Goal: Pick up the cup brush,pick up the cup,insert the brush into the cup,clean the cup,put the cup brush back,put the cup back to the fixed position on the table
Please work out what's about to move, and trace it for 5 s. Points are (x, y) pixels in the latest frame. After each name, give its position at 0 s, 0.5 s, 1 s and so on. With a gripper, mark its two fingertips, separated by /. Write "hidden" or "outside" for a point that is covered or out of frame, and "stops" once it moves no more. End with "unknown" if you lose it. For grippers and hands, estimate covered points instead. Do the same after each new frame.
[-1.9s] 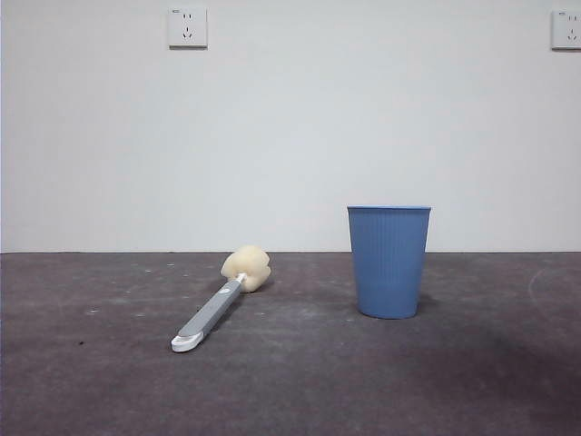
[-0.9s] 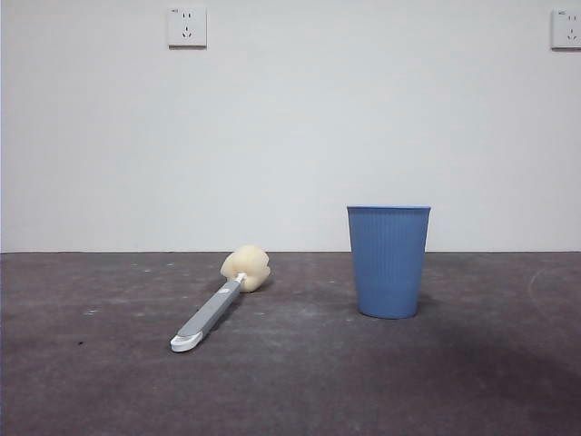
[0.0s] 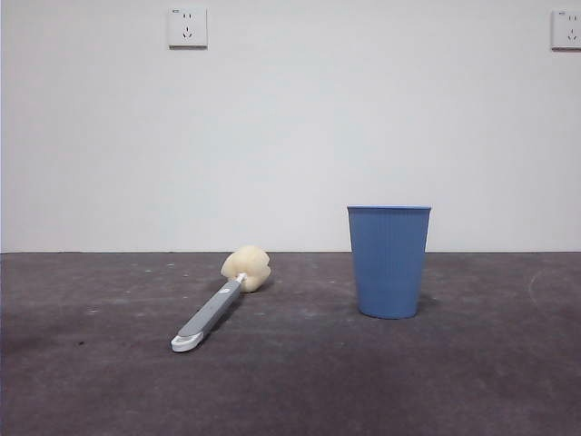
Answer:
grey-handled sponge cup brush: (223, 296) (223, 296) (223, 296) (223, 296) (223, 296) (223, 296) (223, 288) (204, 219) (135, 85) (115, 80) (104, 77)
left gripper: outside outside outside (93, 142)/(172, 114) (149, 274)/(234, 272) (150, 318)/(238, 325) (165, 314)/(211, 324) (147, 236)/(164, 245) (54, 95)/(64, 101) (19, 85)/(29, 90) (1, 80)/(10, 83)
right gripper: outside outside outside outside outside outside outside outside (411, 139)/(500, 186) (380, 219)/(466, 243) (357, 258)/(438, 269)

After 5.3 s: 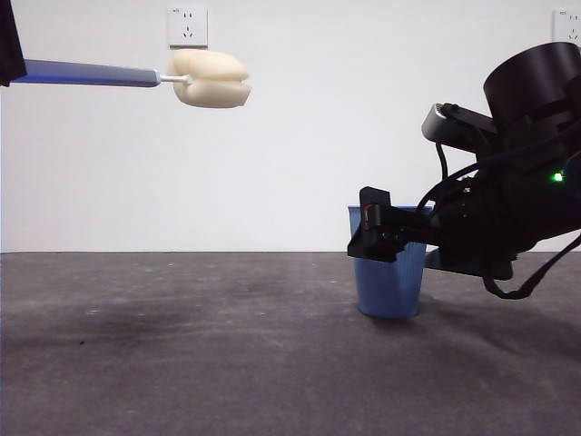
grey-handled sponge cup brush: (104, 76) (105, 76) (114, 80) (151, 116) (190, 166) (217, 172) (268, 191) (214, 183) (243, 191) (197, 179) (121, 101)
blue ribbed plastic cup: (389, 261) (389, 257) (393, 212) (456, 186) (464, 191) (468, 199) (433, 198) (422, 197) (420, 195) (418, 194) (421, 166)
left gripper: (2, 79)/(11, 83) (2, 79)/(11, 83) (0, 82)/(4, 86) (2, 113)/(4, 118) (14, 160)/(17, 167) (42, 169)/(42, 176) (129, 192)/(128, 199) (52, 171)/(52, 178) (99, 188)/(98, 196) (22, 167)/(23, 174) (0, 94)/(0, 99)
right gripper: (350, 252)/(424, 262) (352, 253)/(420, 261) (356, 218)/(425, 210) (438, 222)/(457, 185) (464, 238)/(458, 188) (481, 250)/(458, 196) (452, 254)/(420, 197) (439, 256)/(408, 197) (437, 255)/(407, 195) (431, 254)/(404, 194) (402, 206)/(426, 160)

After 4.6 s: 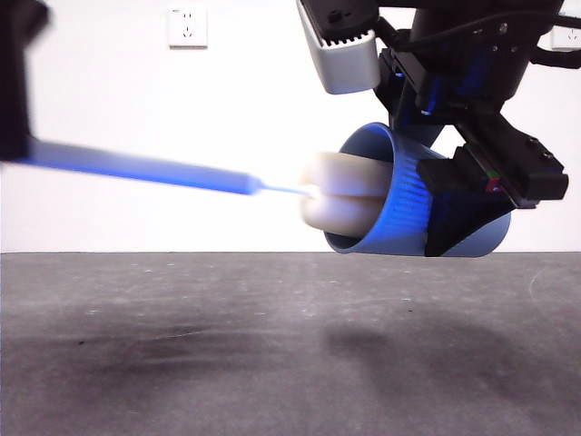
grey-handled sponge cup brush: (182, 175) (111, 88) (189, 199) (223, 276) (224, 291) stops
blue ribbed plastic cup: (418, 194) (422, 162) (430, 58) (438, 26) (418, 67) (394, 131) (384, 235) (388, 250) (391, 260) stops
left gripper: (0, 160)/(1, 167) (0, 83)/(0, 88) (132, 214)/(151, 223) (182, 302)/(205, 312) (174, 299)/(217, 301) (155, 260)/(218, 253) (119, 150)/(179, 135) (111, 150)/(171, 137) (106, 150)/(166, 140) (110, 155)/(165, 145) (122, 163)/(154, 158)
right gripper: (430, 254)/(404, 194) (398, 198)/(430, 154) (380, 51)/(459, 43) (384, 7)/(473, 10) (370, 59)/(454, 64) (353, 135)/(429, 140) (351, 238)/(414, 238) (354, 252)/(418, 252) (361, 262)/(429, 260) (392, 201)/(472, 218) (473, 76)/(540, 119)

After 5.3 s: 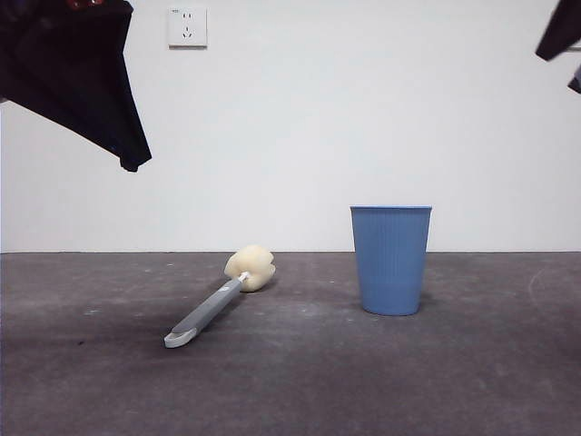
left gripper: (130, 163)/(135, 169) (132, 102)/(136, 107) (118, 0)/(123, 4) outside outside outside outside outside outside outside outside
right gripper: (540, 56)/(571, 87) (556, 73)/(567, 77) (556, 73)/(567, 77) (556, 73)/(567, 77) (556, 73)/(567, 77) (556, 73)/(567, 77) (556, 73)/(567, 77) (556, 73)/(567, 77) outside outside outside

